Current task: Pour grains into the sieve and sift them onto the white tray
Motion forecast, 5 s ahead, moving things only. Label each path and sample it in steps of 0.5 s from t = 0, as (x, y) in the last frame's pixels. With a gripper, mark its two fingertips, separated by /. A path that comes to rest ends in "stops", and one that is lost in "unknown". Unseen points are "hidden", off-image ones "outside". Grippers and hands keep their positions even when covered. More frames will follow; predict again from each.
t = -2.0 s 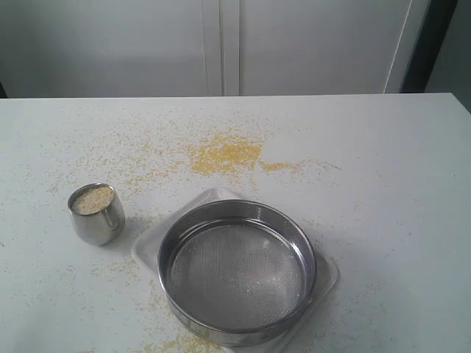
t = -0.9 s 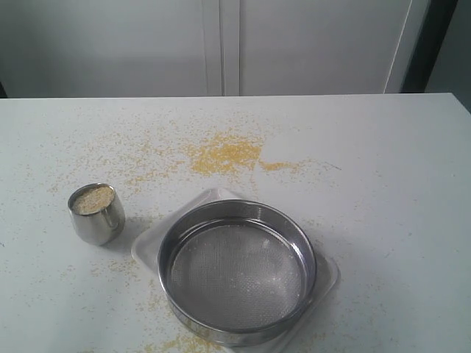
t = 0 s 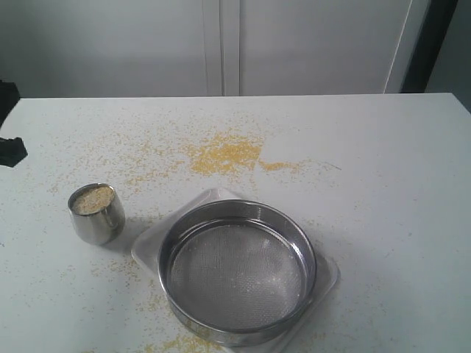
small steel cup: (96, 214) (96, 214) (96, 214) (96, 214) (96, 214) (97, 213) (94, 200) (87, 172) (76, 152) (110, 167) (155, 174)
robot's left gripper: outside/(9, 81) (33, 124)/(91, 133) (59, 160)/(111, 173) (79, 176)/(126, 190) (86, 194)/(131, 207) (91, 202)/(134, 214) (96, 204)/(131, 214) (91, 163)/(128, 175) (78, 145)/(117, 160) (111, 157)/(153, 182) (152, 163)/(196, 197)

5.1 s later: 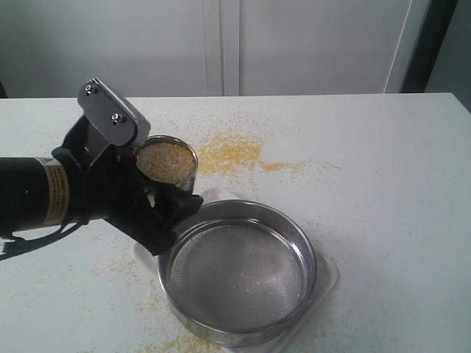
small steel cup: (163, 175) (183, 176) (204, 184) (206, 189) (206, 187) (204, 189) (200, 196) (200, 196) (199, 197) (201, 194) (207, 187)
robot's left gripper: (159, 162)/(203, 198) (175, 158)/(220, 197) (196, 166)/(238, 209) (203, 171)/(237, 220) (206, 167)/(235, 221) (205, 158)/(226, 217) (200, 170)/(217, 227) (203, 171)/(216, 229) (205, 170)/(214, 229) (208, 170)/(211, 230) (214, 156)/(217, 216)

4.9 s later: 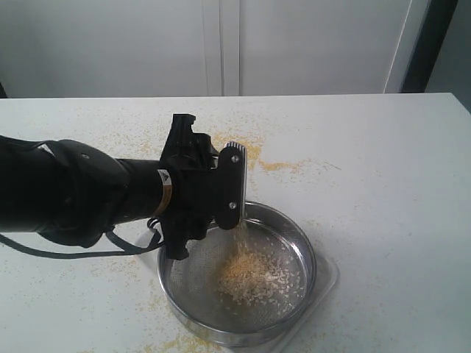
small steel cup: (206, 184) (213, 201) (213, 204) (213, 208) (217, 211) (219, 212) (218, 210) (217, 209) (216, 206) (216, 206) (210, 202)
robot's left gripper: (214, 158)/(217, 217) (214, 170)/(214, 228) (213, 171)/(212, 229) (214, 177)/(211, 234) (219, 179)/(216, 237) (221, 179)/(214, 236) (220, 177)/(209, 233) (220, 176)/(207, 231) (223, 174)/(204, 228) (228, 176)/(207, 229) (224, 171)/(199, 222)

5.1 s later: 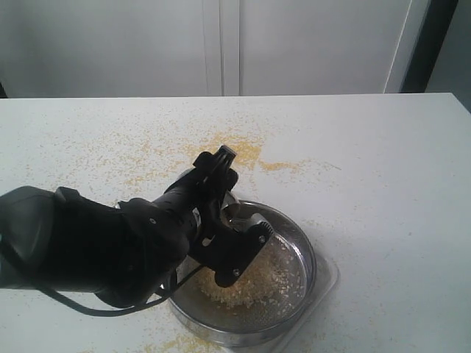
small steel cup: (209, 201) (203, 200) (198, 199) (198, 197) (206, 192) (216, 193) (218, 187) (200, 155) (165, 113) (156, 110) (167, 107)
robot's left gripper: (224, 171)/(198, 221) (225, 168)/(194, 216) (228, 179)/(192, 223) (222, 173)/(185, 215) (236, 161)/(196, 203) (247, 171)/(200, 205) (257, 170)/(212, 208) (197, 109)/(204, 170) (142, 94)/(195, 128) (128, 105)/(180, 125) (190, 95)/(229, 130)

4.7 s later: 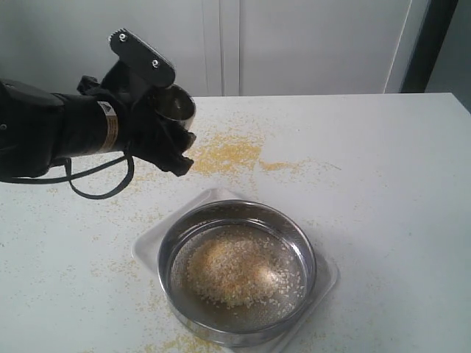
small steel cup: (163, 116) (170, 101) (139, 127) (130, 152) (133, 172) (130, 176) (127, 180) stops
robot's left gripper: (149, 109)/(196, 138) (164, 92)/(207, 116) (125, 119)/(168, 133) (130, 152)/(169, 158) (127, 172)/(167, 177) (119, 181)/(159, 183) (118, 177)/(158, 181) (107, 178)/(156, 184) (78, 178)/(133, 183) (24, 202)/(27, 202) outside

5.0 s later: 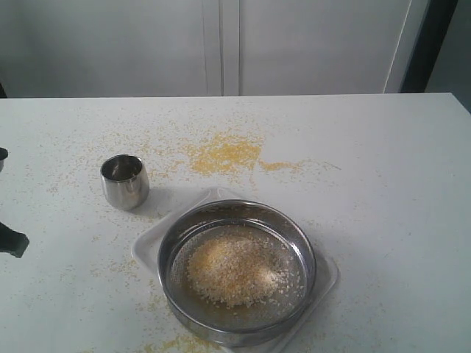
robot's right gripper: outside outside outside outside outside outside outside outside (392, 199)/(392, 199) (301, 226)/(316, 216) (275, 237)/(305, 219)

